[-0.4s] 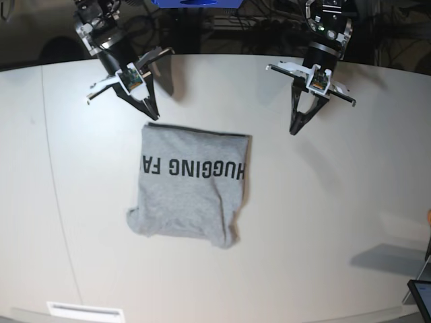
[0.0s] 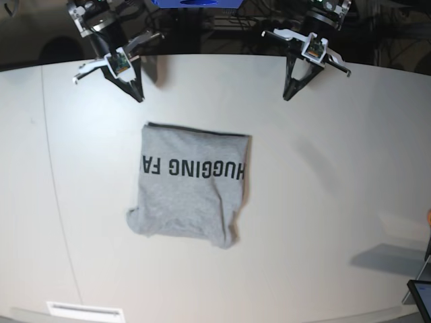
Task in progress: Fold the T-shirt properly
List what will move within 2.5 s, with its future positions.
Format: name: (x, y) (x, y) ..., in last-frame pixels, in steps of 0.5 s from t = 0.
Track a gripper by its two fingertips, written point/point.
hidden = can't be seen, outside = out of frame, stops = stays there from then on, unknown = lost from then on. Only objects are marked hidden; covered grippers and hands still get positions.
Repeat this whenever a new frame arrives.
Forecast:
robot's left gripper: (289, 97)/(288, 97) (282, 54)/(282, 53) (280, 5)/(280, 5) outside (253, 13)/(253, 13) (239, 10)/(239, 10)
robot's right gripper: (139, 100)/(139, 101) (101, 65)/(101, 65) (105, 11)/(104, 11) (120, 0)/(120, 0) (116, 10)/(115, 10) (118, 4)/(118, 4)

